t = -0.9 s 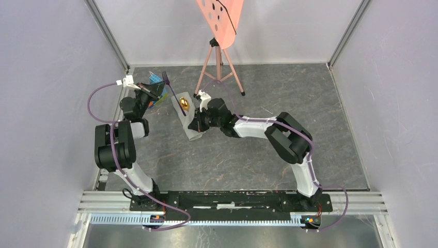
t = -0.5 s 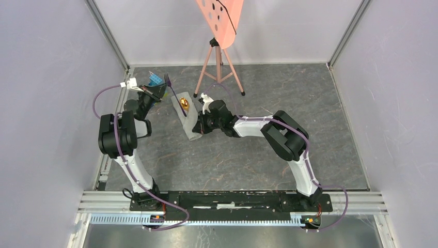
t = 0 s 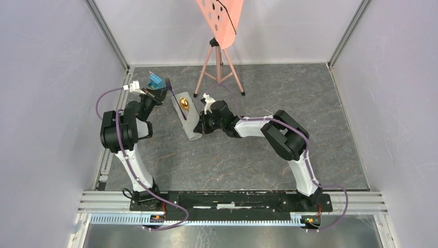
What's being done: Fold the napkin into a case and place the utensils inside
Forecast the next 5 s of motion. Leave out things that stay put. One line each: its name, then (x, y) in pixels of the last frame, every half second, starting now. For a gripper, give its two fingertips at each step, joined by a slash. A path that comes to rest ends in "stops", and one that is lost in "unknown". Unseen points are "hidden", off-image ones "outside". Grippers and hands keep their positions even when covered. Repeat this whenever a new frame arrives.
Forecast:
purple fork: (177, 99) (175, 97) (177, 98) (177, 100) (178, 105) (180, 110) (183, 114) (185, 115) stops
robot's left gripper: (167, 86)/(167, 86) (166, 84)/(166, 84) (168, 85)/(168, 85) (168, 88)/(168, 88) (170, 95)/(170, 95) (174, 101)/(174, 101) (177, 104)/(177, 104) (180, 109)/(180, 109) (172, 109)/(175, 105) (161, 90)/(167, 89) (150, 89)/(166, 99)
robot's right gripper: (195, 130)/(195, 130) (195, 131)/(195, 131) (195, 131)/(195, 131) (195, 131)/(195, 131) (195, 131)/(195, 131) (195, 132)/(195, 132) (195, 132)/(195, 132) (195, 132)/(195, 132) (194, 127)/(199, 126) (227, 116)/(243, 104) (322, 101)/(348, 89)

